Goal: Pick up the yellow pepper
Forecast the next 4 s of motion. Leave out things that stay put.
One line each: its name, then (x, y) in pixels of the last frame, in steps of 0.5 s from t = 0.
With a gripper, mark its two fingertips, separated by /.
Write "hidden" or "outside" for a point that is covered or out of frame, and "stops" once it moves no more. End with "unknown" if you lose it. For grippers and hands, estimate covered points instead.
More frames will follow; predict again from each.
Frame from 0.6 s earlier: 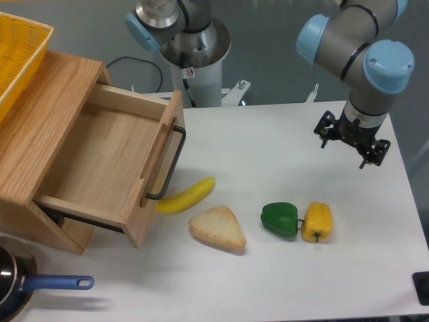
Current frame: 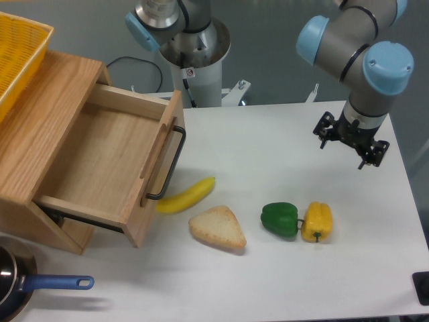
yellow bell pepper: (318, 221) (318, 221) (318, 221) (318, 221) (318, 221) (318, 222) (318, 222) (317, 223) (331, 212)
gripper: (356, 167)/(321, 149) (346, 176)/(313, 159) (343, 186)/(310, 173) (338, 198)/(304, 193) (340, 206)/(306, 202) (339, 216)/(305, 211) (332, 221)/(301, 216) (321, 223)/(304, 220) (330, 214)/(324, 213)

